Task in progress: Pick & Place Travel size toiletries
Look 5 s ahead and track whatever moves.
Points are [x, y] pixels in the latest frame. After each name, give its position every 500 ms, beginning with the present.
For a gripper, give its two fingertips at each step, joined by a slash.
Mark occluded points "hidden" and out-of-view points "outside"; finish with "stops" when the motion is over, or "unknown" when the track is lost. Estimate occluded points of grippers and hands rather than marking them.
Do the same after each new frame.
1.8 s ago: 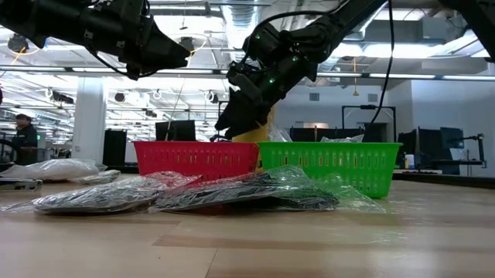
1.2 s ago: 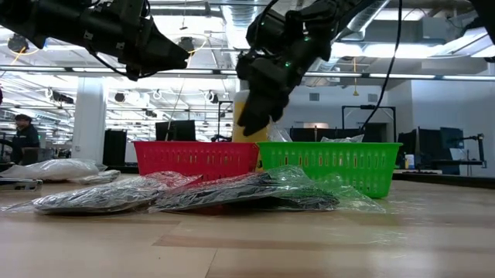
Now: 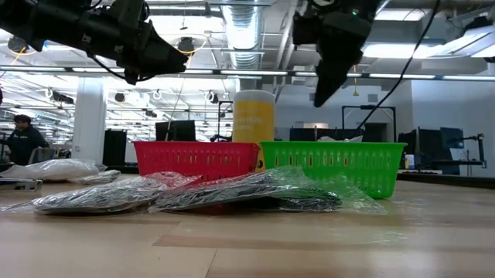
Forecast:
small bag of white cotton: hidden hidden hidden hidden hidden hidden hidden [470, 131] [418, 114] [369, 103] [333, 111]
robot's right gripper: [318, 100]/[316, 108] [413, 112]/[404, 119] outside/[491, 139] outside outside outside outside [481, 124]/[480, 124] [402, 114]/[401, 115] [340, 89]/[340, 90] [304, 97]/[304, 97]

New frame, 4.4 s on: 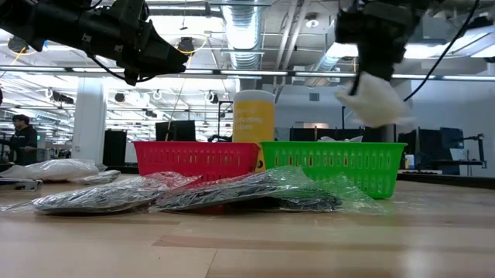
small bag of white cotton: [376, 101] [340, 109] [311, 120] [313, 131] [317, 135] [320, 142] stops
robot's left gripper: [186, 68]/[189, 61] [186, 68]/[189, 61] [186, 69]/[188, 62] [186, 69]/[188, 62] [186, 69]/[188, 62] [186, 69]/[188, 62] [186, 69]/[188, 62] [186, 69]/[188, 63] [186, 69]/[188, 63] [176, 89]/[179, 84] [141, 128]/[144, 125]
robot's right gripper: [352, 99]/[352, 99] [310, 88]/[310, 89] [291, 113]/[291, 113] [291, 125]/[292, 126] [296, 129]/[296, 130] [299, 145]/[300, 146] [296, 150]/[298, 152] [289, 132]/[292, 135] [284, 122]/[287, 125] [289, 119]/[290, 124] [305, 116]/[303, 122]

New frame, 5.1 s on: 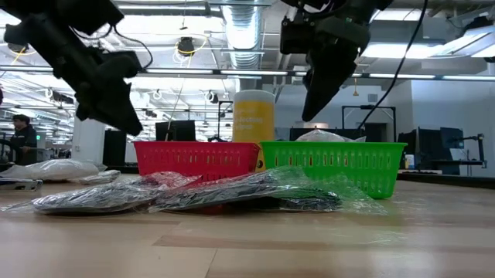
slim clear-wrapped packet: [95, 178] [95, 178] [95, 178] [93, 178] [93, 177] [102, 167] [121, 132] [135, 87] [158, 44] [184, 23] [201, 9]
labelled bag of white pads: [56, 170] [56, 170] [55, 170] [55, 169] [54, 169] [66, 164] [86, 162] [82, 168] [79, 171] stops
robot's left gripper: [139, 135]/[143, 133] [129, 160]/[136, 158] [117, 167]/[124, 164] [106, 183]/[115, 182] [107, 183]/[110, 183] [128, 168]/[130, 168] [146, 134]/[148, 133] [153, 83]/[154, 80] [180, 34]/[179, 29] [206, 5]/outside outside
robot's right gripper: [308, 115]/[305, 122] [312, 114]/[308, 121] [312, 114]/[308, 121] [313, 114]/[308, 121] [313, 114]/[308, 121] [312, 114]/[308, 121] [310, 113]/[306, 120] [300, 108]/[298, 116] [262, 81]/[265, 94] [237, 49]/[240, 67] [212, 4]/[216, 29]

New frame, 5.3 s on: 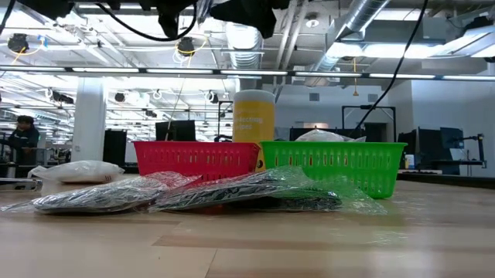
slim clear-wrapped packet: [205, 5] [209, 5] [213, 5] [228, 35] [246, 73] [263, 110] [316, 124] [326, 132] [330, 142] hidden hidden
robot's left gripper: outside outside outside outside outside outside outside outside [188, 47]/[186, 38] [123, 97]/[120, 84] [49, 115]/[48, 105]
robot's right gripper: outside/[210, 14] outside/[208, 2] [211, 3]/[211, 7] [221, 24]/[221, 28] [219, 81]/[220, 83] [262, 123]/[262, 124] [326, 139]/[326, 141] [329, 138]/[327, 142] [319, 118]/[315, 123] [313, 106]/[309, 111] [309, 104]/[305, 110]

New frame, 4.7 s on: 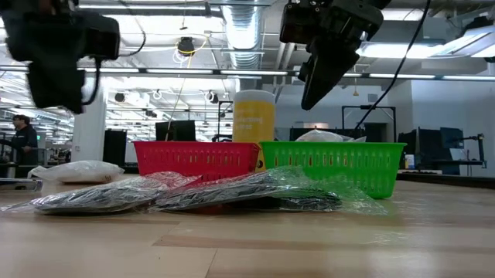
metal nail clipper: [17, 185] [17, 185] [17, 185] [17, 185] [17, 185] [17, 185] [17, 184] [19, 184] [69, 131] [119, 78] [150, 44]
robot's left gripper: [82, 112]/[81, 101] [29, 139]/[28, 131] [2, 171]/outside outside outside outside outside outside [25, 169]/[25, 169] [112, 90]/[112, 89] [180, 24]/[180, 24]
robot's right gripper: [309, 104]/[305, 109] [309, 104]/[305, 109] [309, 103]/[304, 109] [306, 102]/[302, 108] [304, 101]/[300, 107] [304, 101]/[300, 107] [304, 101]/[300, 107] [304, 102]/[300, 107] [302, 100]/[298, 106] [275, 82]/[273, 89] [233, 36]/[233, 46]

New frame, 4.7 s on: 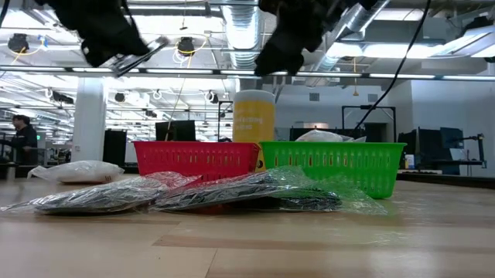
metal nail clipper: [139, 56] [158, 37] [176, 17] [193, 1] [200, 1] [211, 4] [225, 11] [277, 74] [320, 100] hidden hidden
robot's left gripper: [148, 57]/[148, 56] [192, 11]/[192, 10] outside outside outside outside outside outside outside stops
robot's right gripper: [257, 66]/[256, 75] [221, 12]/[221, 24] outside outside outside outside outside [260, 59]/[260, 60] [302, 93]/[302, 93] [308, 106]/[307, 108] [322, 131]/[321, 133]

